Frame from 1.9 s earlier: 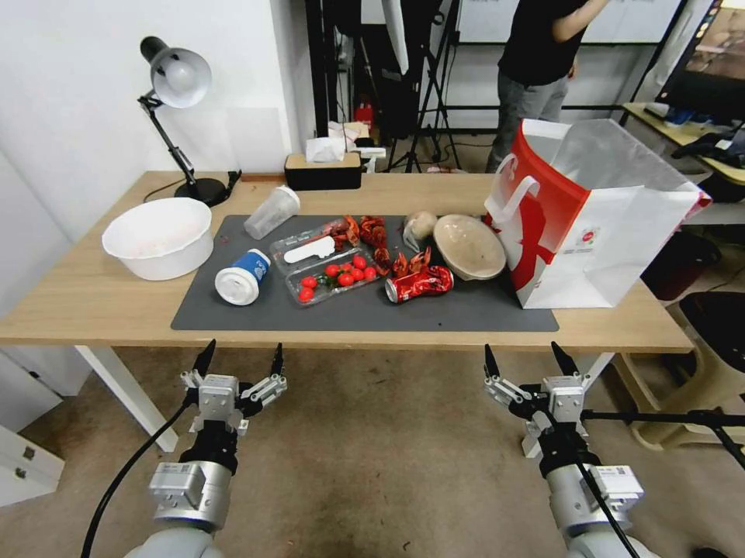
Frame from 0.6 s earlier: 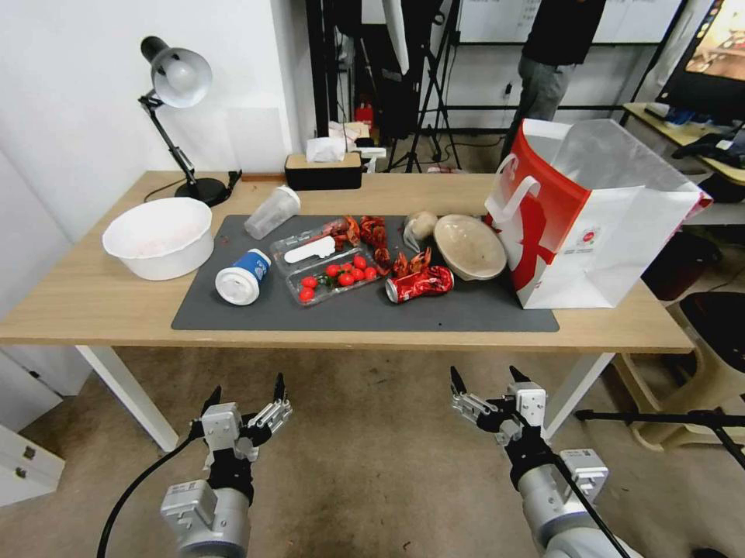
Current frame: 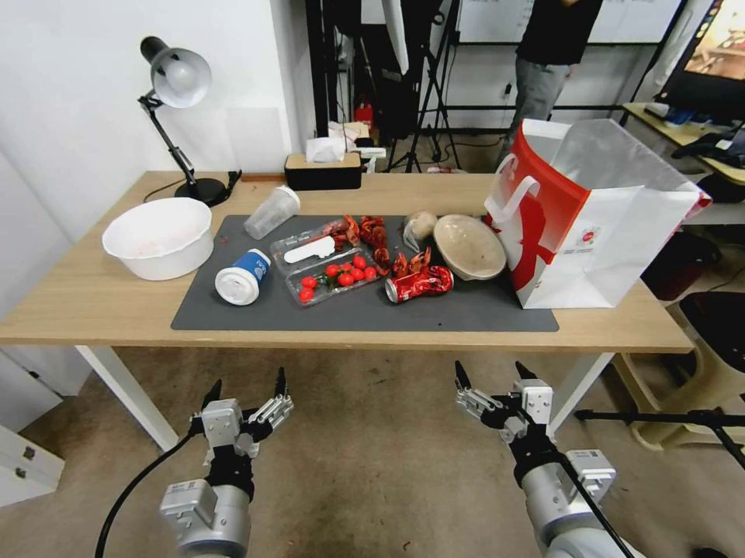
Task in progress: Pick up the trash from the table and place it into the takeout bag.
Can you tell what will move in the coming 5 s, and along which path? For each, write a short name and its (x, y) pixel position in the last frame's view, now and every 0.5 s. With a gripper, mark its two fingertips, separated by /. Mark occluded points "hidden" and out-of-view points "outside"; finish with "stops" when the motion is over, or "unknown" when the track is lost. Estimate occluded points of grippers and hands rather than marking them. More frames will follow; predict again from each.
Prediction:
beige paper bowl: (469, 246) (469, 246) (469, 246) (469, 246) (469, 246) (469, 246) (468, 245) (465, 240) (478, 200) (495, 152) (530, 128)
robot's left gripper: (223, 381)/(283, 369) (241, 370)/(300, 366) (240, 361)/(298, 358) (238, 362)/(296, 359) (242, 362)/(299, 359) (242, 363)/(299, 360) (240, 360)/(297, 358) (242, 361)/(299, 358) (241, 361)/(298, 358) (233, 357)/(290, 352) (230, 356)/(288, 351)
robot's right gripper: (517, 361)/(459, 360) (518, 359)/(460, 359) (517, 320)/(460, 327) (518, 304)/(470, 295) (498, 304)/(479, 268) (484, 294)/(474, 253) (482, 285)/(475, 250) (472, 274)/(469, 260) (491, 233)/(491, 232) (529, 175)/(529, 175) (550, 136)/(550, 136)

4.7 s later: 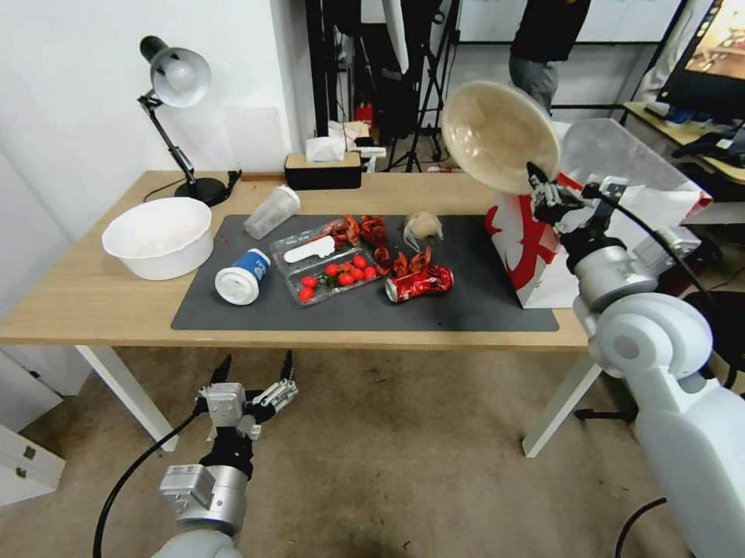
beige paper bowl: (501, 137) (550, 122) (600, 107) (614, 128) hidden hidden hidden hidden hidden hidden hidden
robot's right gripper: (536, 161)/(536, 161) (563, 124)/(563, 124) (580, 111)/(580, 111) (673, 120)/(657, 116) (686, 133)/(634, 120) (625, 152)/(568, 143) (587, 214)/(531, 215) (571, 281)/(516, 282) (554, 324)/(503, 324) (546, 339)/(496, 338) (541, 337)/(491, 338)

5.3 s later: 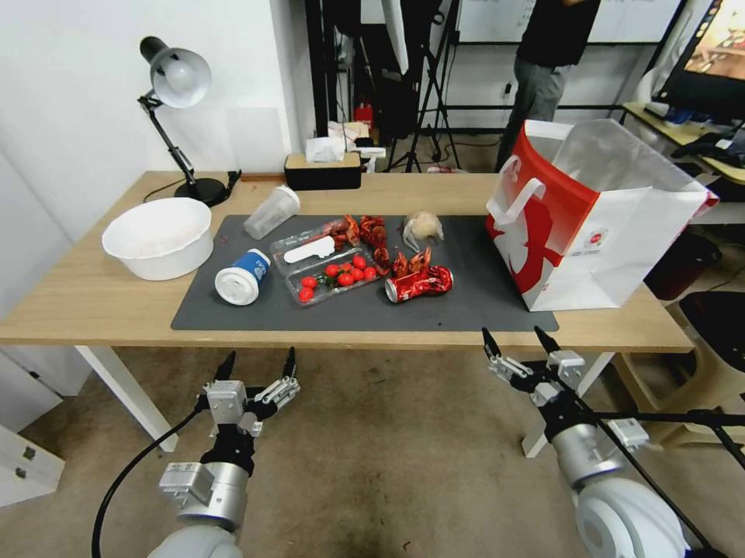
red soda can: (419, 284) (419, 284) (419, 284) (419, 284) (419, 284) (419, 284) (419, 284) (417, 285) (416, 285) (442, 215) (499, 147)
robot's right gripper: (537, 326)/(486, 328) (518, 279)/(467, 286) (499, 235)/(457, 260) (457, 241)/(433, 281) (447, 252)/(431, 293) (442, 257)/(428, 296) (441, 260)/(428, 298) (435, 270)/(426, 295) (434, 273)/(426, 293) (444, 222)/(429, 240) (521, 163)/(492, 166)

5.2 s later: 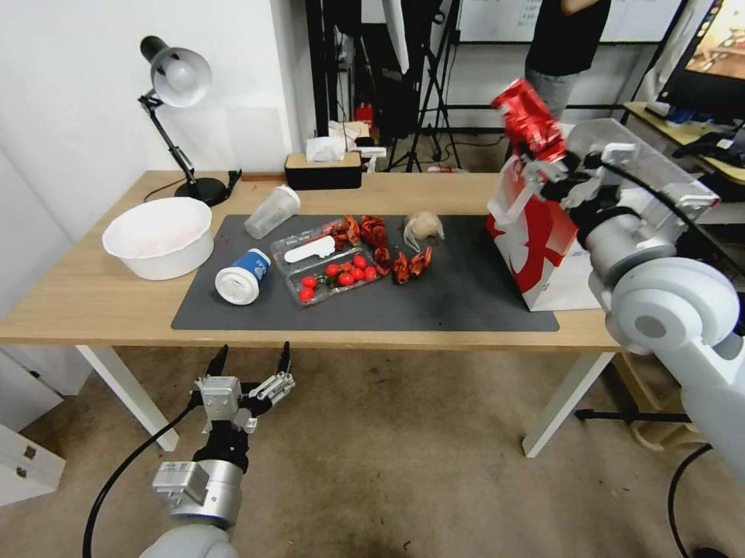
robot's right gripper: (557, 145)/(524, 143) (633, 134)/(597, 125) (655, 133)/(607, 125) (646, 136)/(581, 125) (597, 147)/(537, 141) (564, 225)/(507, 225) (532, 319)/(479, 320) (518, 353)/(468, 353) (522, 353)/(471, 352) (516, 320)/(464, 320) (510, 273)/(459, 273)

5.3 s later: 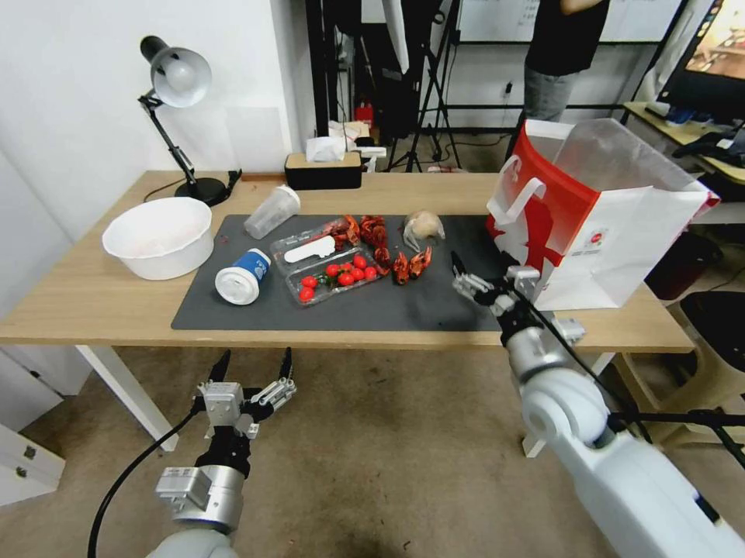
robot's right gripper: (506, 255)/(456, 256) (491, 228)/(444, 230) (483, 217)/(438, 220) (473, 213)/(431, 216) (467, 210)/(427, 214) (459, 206)/(419, 211) (449, 207)/(410, 215) (450, 215)/(413, 223) (439, 216)/(404, 226) stops

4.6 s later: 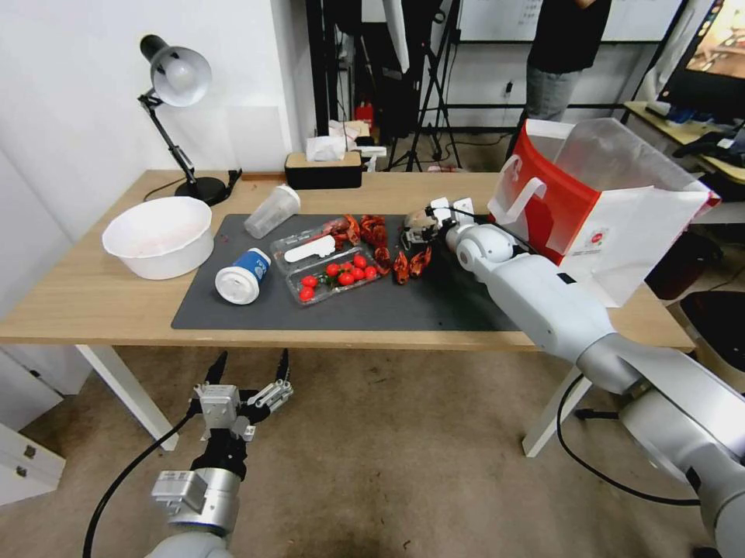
bun in clear plastic wrap: (420, 227) (417, 226) (417, 224) (425, 223) (431, 200) (467, 149) (579, 97) (610, 100) hidden hidden hidden
robot's right gripper: (438, 215)/(403, 225) (435, 216)/(405, 225) (426, 226)/(410, 230) (428, 228)/(425, 228) (433, 200)/(431, 200) (466, 151)/(463, 152) (578, 85)/(574, 85) (628, 109)/(595, 105) (647, 113)/(581, 107) (633, 122)/(567, 117) (576, 131)/(516, 130)

